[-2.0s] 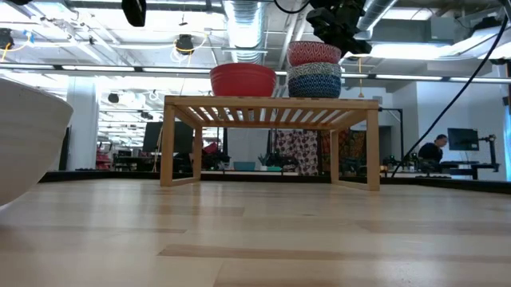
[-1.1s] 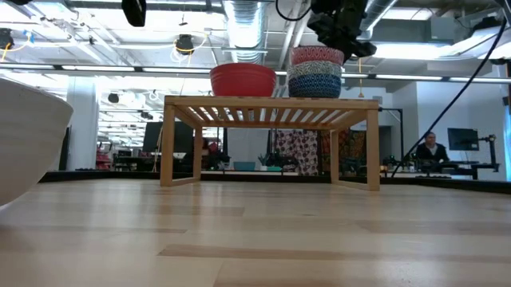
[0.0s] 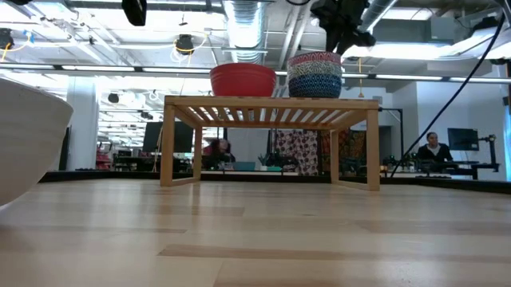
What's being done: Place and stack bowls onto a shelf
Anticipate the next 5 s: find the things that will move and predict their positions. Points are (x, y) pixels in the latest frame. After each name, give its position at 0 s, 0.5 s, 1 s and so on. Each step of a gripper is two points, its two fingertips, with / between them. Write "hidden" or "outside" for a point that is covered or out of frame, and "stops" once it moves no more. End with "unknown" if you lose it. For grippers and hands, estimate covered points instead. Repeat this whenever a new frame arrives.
robot's right gripper: (327, 57)/(334, 61) (332, 41)/(332, 41) (312, 47)/(313, 47) (313, 43)/(313, 44) (306, 41)/(306, 41) (304, 58)/(304, 58) (306, 58)/(306, 58) (308, 65)/(308, 65) (311, 66)/(311, 66) (329, 18)/(329, 18) outside

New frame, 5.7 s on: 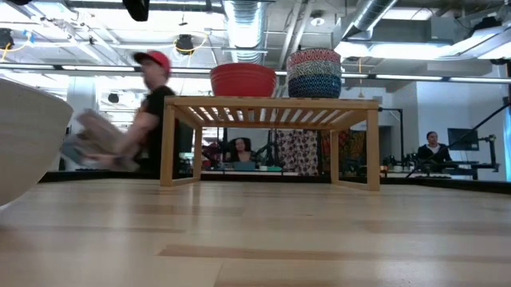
green bowl: hidden hidden hidden hidden hidden hidden (463, 29) hidden (229, 12) (242, 38) (244, 52)
robot's right gripper: outside outside outside outside outside outside outside outside (250, 29)/(250, 29) (265, 58)/(266, 58) (268, 60)/(272, 62)

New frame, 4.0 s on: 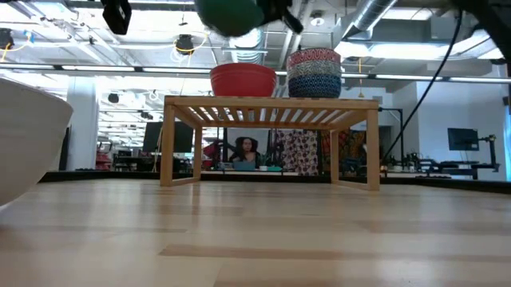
green bowl: (229, 12) (242, 38) (244, 52) (241, 56) (242, 63) (244, 69) stops
robot's right gripper: (250, 29)/(250, 29) (265, 58)/(266, 58) (268, 60)/(272, 62) (261, 55)/(265, 58) (258, 55)/(267, 61) (258, 52)/(268, 60) (272, 42)/(276, 45) (266, 31)/(266, 31) (267, 36)/(267, 36) (261, 52)/(261, 52) (265, 59)/(265, 59)

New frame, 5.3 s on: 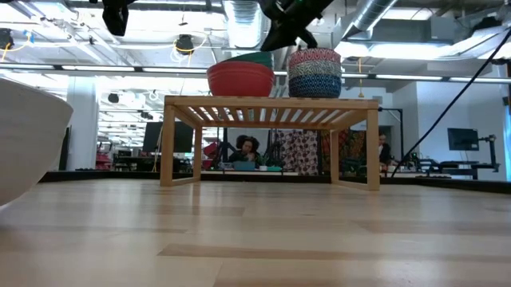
white bowl: (18, 137) (18, 137) (18, 137) (18, 137) (18, 137) (18, 137) (18, 137) (18, 137) (18, 137) (18, 137) (26, 58)
robot's left gripper: outside outside outside outside outside outside outside outside (43, 42)/outside (22, 146)/outside (1, 125)/outside
robot's right gripper: (264, 50)/(264, 50) (265, 51)/(265, 51) (257, 67)/(257, 67) (259, 43)/(259, 43) (316, 15)/(316, 15) outside outside outside outside stops

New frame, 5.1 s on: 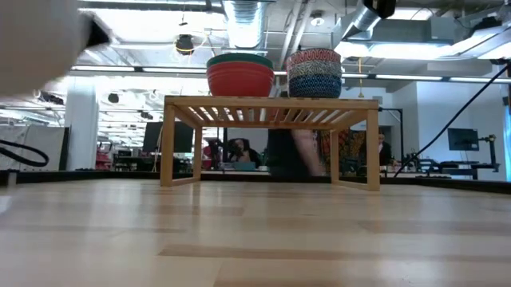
white bowl: (28, 38) hidden (232, 22) (241, 52) (240, 62) stops
robot's left gripper: (33, 81)/(33, 81) outside (221, 35)/(221, 35) (225, 59)/(225, 59) (224, 60)/(227, 58) (226, 40)/(234, 32) (223, 14)/(224, 13) (222, 43)/(222, 43) (220, 54)/(220, 54) (224, 59)/(224, 59) (223, 61)/(223, 61)

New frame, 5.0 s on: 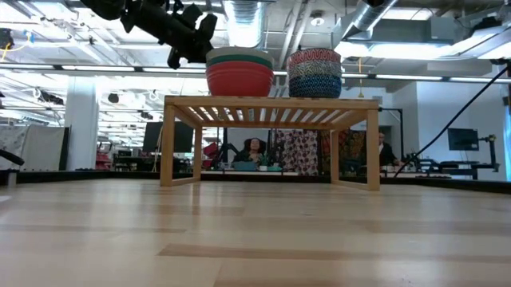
robot's left gripper: (223, 61)/(223, 61) (231, 23)/(231, 23) outside outside (149, 5)/(149, 5) (132, 17)/(132, 17) (109, 21)/(109, 21) (110, 49)/(110, 49) (111, 66)/(111, 66) stops
robot's right gripper: outside outside outside outside outside outside outside outside outside outside (401, 3)/(401, 3)

